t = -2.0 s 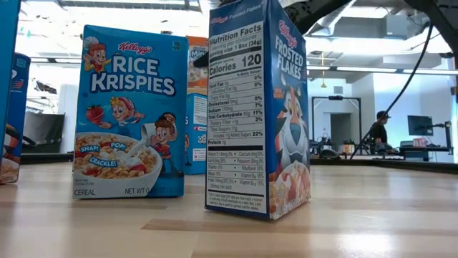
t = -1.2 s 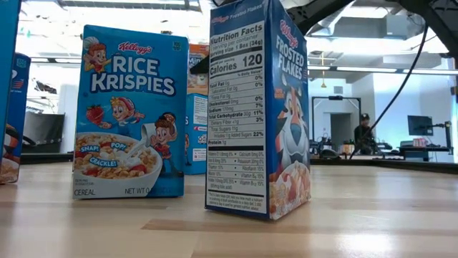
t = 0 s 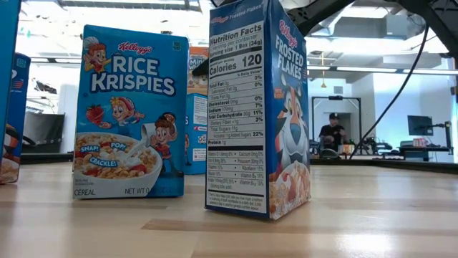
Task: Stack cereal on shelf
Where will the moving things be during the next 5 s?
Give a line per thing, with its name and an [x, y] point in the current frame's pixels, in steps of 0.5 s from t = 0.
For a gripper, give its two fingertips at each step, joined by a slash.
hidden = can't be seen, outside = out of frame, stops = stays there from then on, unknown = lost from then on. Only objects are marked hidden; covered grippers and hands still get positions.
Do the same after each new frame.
robot's left gripper: outside outside outside outside [143, 13]/outside [120, 1]/outside outside outside outside stops
robot's right gripper: [192, 74]/[196, 80] [198, 77]/[202, 83] [207, 76]/[210, 82] [245, 71]/[245, 77] [298, 37]/[294, 52] [320, 34]/[320, 56] [262, 77]/[268, 102] [213, 102]/[226, 124] [197, 85]/[214, 107] [195, 79]/[213, 96] [194, 85]/[214, 98]

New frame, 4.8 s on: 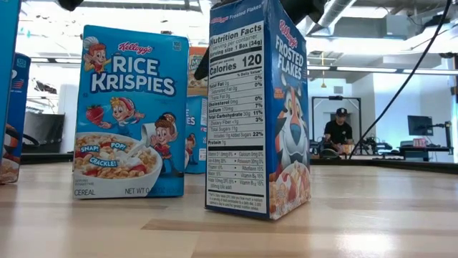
blue Rice Krispies box: [190, 135] [189, 134] [188, 134] [192, 132] [194, 122] [196, 112] [198, 104] hidden hidden hidden hidden
robot's left gripper: outside outside outside [109, 1]/outside [109, 3]/outside [109, 4]/outside [110, 5]/outside [111, 7]/outside [111, 11]/outside stops
robot's right gripper: [195, 80]/[214, 96] [196, 91]/[214, 103] [193, 99]/[212, 108] [182, 120]/[203, 127] [185, 119]/[201, 124] [188, 120]/[199, 124] [193, 67]/[201, 75] [256, 12]/[260, 17] [254, 44]/[255, 47] [235, 64]/[235, 66] [235, 72]/[234, 74]

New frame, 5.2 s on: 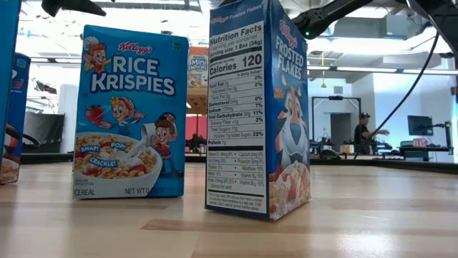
robot's left gripper: [109, 11]/outside [109, 11]/outside [108, 11]/outside [108, 12]/outside [108, 12]/[116, 0] [110, 12]/outside [108, 10]/outside [101, 6]/outside [97, 4]/outside [94, 9]/outside [95, 11]/outside
robot's right gripper: [235, 72]/[234, 75] [233, 74]/[233, 77] [233, 74]/[233, 78] [233, 66]/[234, 70] [243, 71]/[243, 74] [272, 46]/[269, 60] outside/[272, 27] outside outside outside/[142, 54] [133, 38]/[144, 75]

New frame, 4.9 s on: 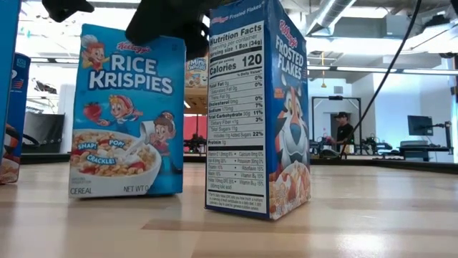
blue Rice Krispies box: [128, 112] [128, 112] [128, 111] [174, 71] [232, 47] hidden hidden hidden hidden hidden hidden
robot's left gripper: [95, 10]/outside [96, 12]/outside [99, 13]/outside [99, 13]/outside [101, 13]/outside [105, 16]/outside [106, 17]/[107, 3] stops
robot's right gripper: [135, 41]/[146, 77] [148, 64]/[153, 91] [151, 68]/[153, 91] [161, 63]/[160, 78] [230, 14]/[230, 21] [251, 44]/[252, 45] [237, 64]/[236, 65] [238, 66]/[237, 68] [237, 66]/[236, 68] [241, 65]/[241, 67] [247, 63]/[246, 64]

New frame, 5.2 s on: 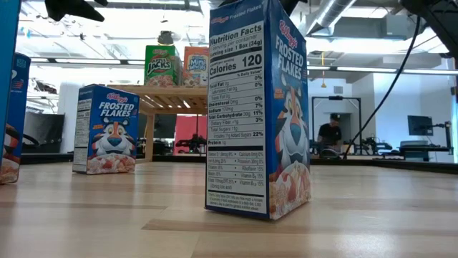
robot's left gripper: [107, 18]/[108, 4] [107, 18]/[108, 4] [106, 19]/[108, 3] [105, 21]/[107, 6] [106, 21]/[109, 8] [106, 21]/[110, 8] [105, 21]/[110, 8] [103, 20]/[102, 1] outside outside outside
robot's right gripper: [249, 64]/[248, 65] [249, 62]/[248, 64] [254, 57]/[253, 57] [263, 58]/[263, 59] [258, 67]/[258, 67] [249, 87]/[250, 87] [246, 82]/[247, 83] [256, 29]/[257, 32] outside outside outside

